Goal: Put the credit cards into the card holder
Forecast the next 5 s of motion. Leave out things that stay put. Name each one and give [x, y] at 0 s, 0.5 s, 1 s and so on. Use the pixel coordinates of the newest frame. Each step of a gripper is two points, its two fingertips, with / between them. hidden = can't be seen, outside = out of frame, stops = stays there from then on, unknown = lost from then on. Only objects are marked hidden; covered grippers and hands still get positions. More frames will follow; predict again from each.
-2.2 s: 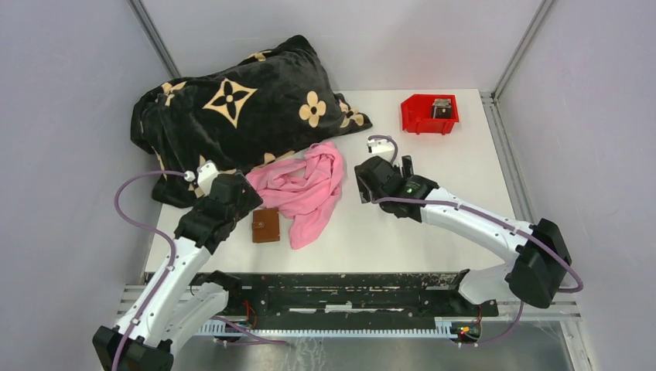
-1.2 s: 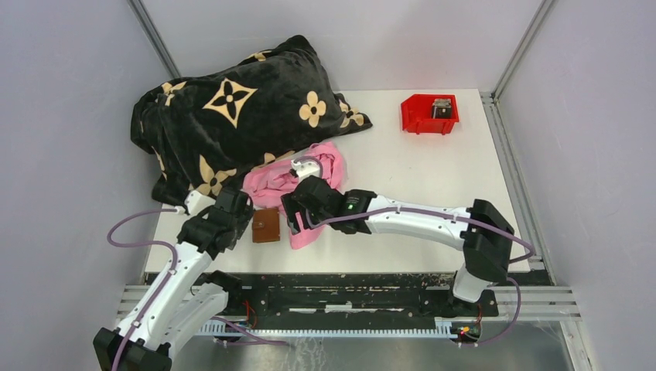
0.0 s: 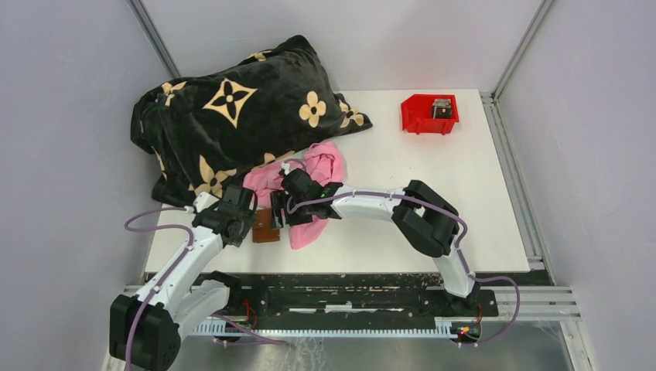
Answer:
brown leather card holder: [265, 225] [265, 225] [266, 225] [266, 224] [274, 223] [283, 222] [286, 222] [289, 220] stops
robot's left gripper: [240, 234]/[248, 218] [240, 236]/[249, 221] [244, 237]/[252, 225] [246, 235]/[252, 225] [247, 223]/[259, 207] [268, 211]/[280, 203] [277, 217]/[288, 212] [274, 223]/[287, 219] [275, 227]/[288, 223] [282, 223]/[289, 222] [285, 222]/[287, 221]
robot's right gripper: [271, 226]/[289, 223] [267, 226]/[285, 224] [265, 225]/[280, 226] [270, 227]/[274, 228] [280, 225]/[280, 225] [290, 225]/[290, 225] [291, 222]/[291, 222] stops

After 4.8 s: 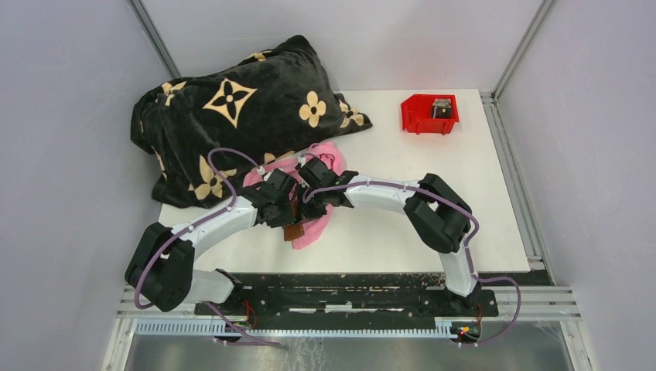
brown leather card holder: [293, 221] [292, 221] [293, 217] [321, 197] [370, 189] [389, 197] stops
robot's left gripper: [285, 222]/[288, 221] [284, 220]/[284, 220] [269, 220]/[269, 220] [271, 202]/[278, 200] [306, 184]/[314, 182] [331, 186]/[339, 184] [351, 158]/[360, 157] [356, 128]/[366, 125] [353, 146]/[363, 144] stops
robot's right gripper: [296, 222]/[296, 222] [294, 222]/[294, 222] [295, 217]/[295, 217] [321, 199]/[321, 199] [371, 190]/[371, 190] [391, 195]/[399, 208] [409, 155]/[423, 170] [424, 121]/[435, 133] [426, 113]/[436, 126] stops

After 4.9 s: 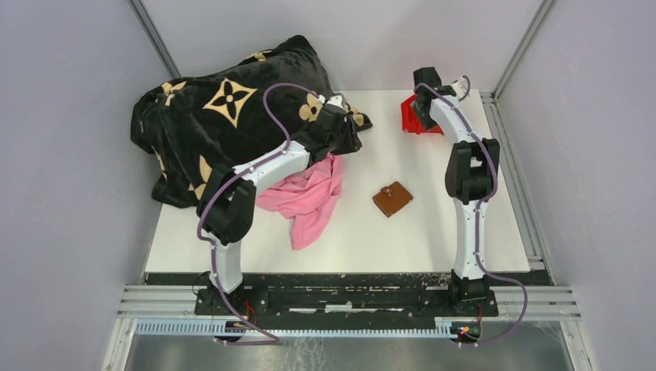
red plastic bin: [429, 114] [429, 114] [421, 119] [412, 127] [396, 138] [382, 144] [368, 149] [362, 155] stops
stack of credit cards: hidden hidden hidden [421, 117] [399, 129] [382, 135] [366, 141] [359, 146] stops
robot's left gripper: [351, 146]/[361, 144] [350, 145]/[360, 143] [347, 150]/[357, 148] [343, 144]/[353, 143] [335, 150]/[345, 148] [332, 154]/[342, 152] [332, 153]/[341, 152] [330, 156]/[341, 154] [326, 157]/[339, 155] [334, 176]/[347, 175] [332, 193]/[344, 193]
robot's right gripper: [421, 112]/[430, 125] [424, 118]/[430, 127] [427, 126]/[430, 129] [428, 138]/[431, 139] [413, 143]/[416, 144] [393, 146]/[397, 146] [384, 151]/[387, 150] [376, 158]/[383, 156] [374, 149]/[395, 146] [379, 184]/[403, 182] [371, 198]/[395, 197]

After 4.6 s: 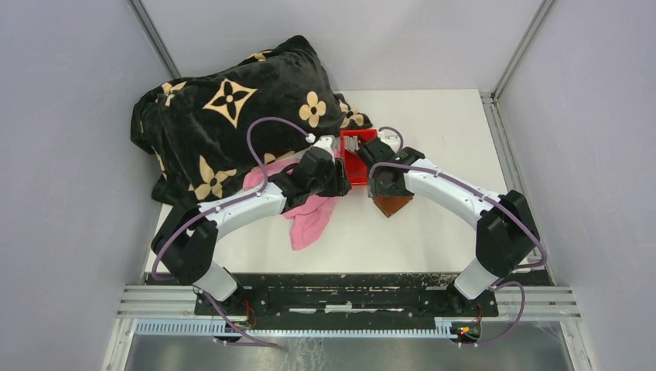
brown leather card holder: [393, 199] [394, 199] [395, 200] [397, 201] [407, 206] [385, 212] [362, 218] [357, 220] [357, 222] [360, 223] [363, 223]
robot's left gripper: [337, 185]/[349, 185] [330, 197]/[342, 198] [330, 201]/[342, 202] [331, 202]/[343, 202] [332, 201]/[343, 202] [332, 199]/[343, 200] [333, 200]/[345, 201] [338, 205]/[349, 206] [346, 206]/[357, 208] [359, 202]/[371, 204] [353, 206]/[365, 208]
robot's right gripper: [379, 193]/[403, 192] [370, 197]/[393, 196] [370, 193]/[392, 192] [384, 199]/[397, 198] [401, 208]/[401, 208] [382, 214]/[382, 214] [365, 220]/[365, 220] [365, 229]/[365, 229] [369, 228]/[369, 228] [371, 224]/[371, 224] [374, 224]/[374, 224]

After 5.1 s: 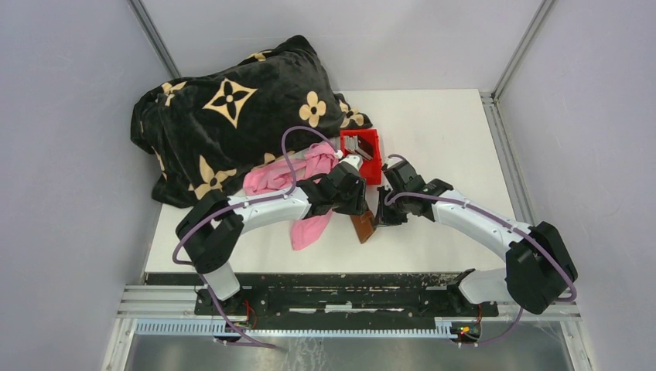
robot's left gripper: [353, 206]/[365, 208] [355, 206]/[366, 208] [355, 208]/[363, 210] [348, 218]/[353, 219] [343, 212]/[355, 214] [347, 202]/[361, 203] [349, 204]/[361, 205] [349, 210]/[360, 211] [350, 215]/[358, 215] [353, 219]/[359, 219] [351, 226]/[355, 226]

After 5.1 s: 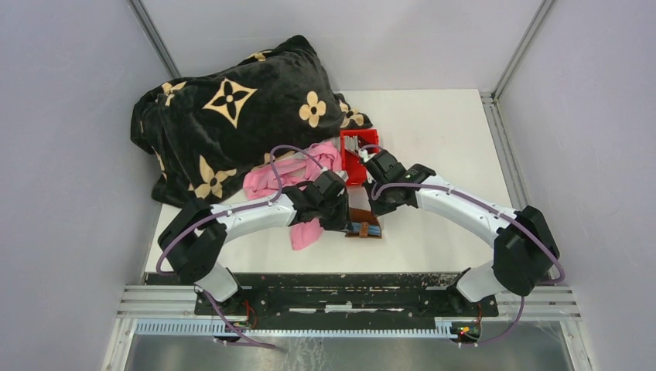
brown leather card holder: [363, 222] [362, 221] [362, 220] [360, 220] [357, 218] [354, 216] [350, 213] [348, 211] stops
robot's left gripper: [349, 229]/[353, 229] [348, 233]/[352, 233] [352, 231]/[357, 230] [353, 229]/[359, 229] [349, 225]/[356, 225] [345, 223]/[353, 223] [340, 220]/[348, 220] [338, 216]/[347, 217] [334, 215]/[343, 216] stops
robot's right gripper: [373, 212]/[373, 212] [369, 207]/[369, 207] [365, 202]/[365, 202] [361, 199]/[361, 199] [360, 197]/[360, 197] [358, 196]/[358, 196] [357, 194]/[357, 194] [357, 191]/[357, 191] stops

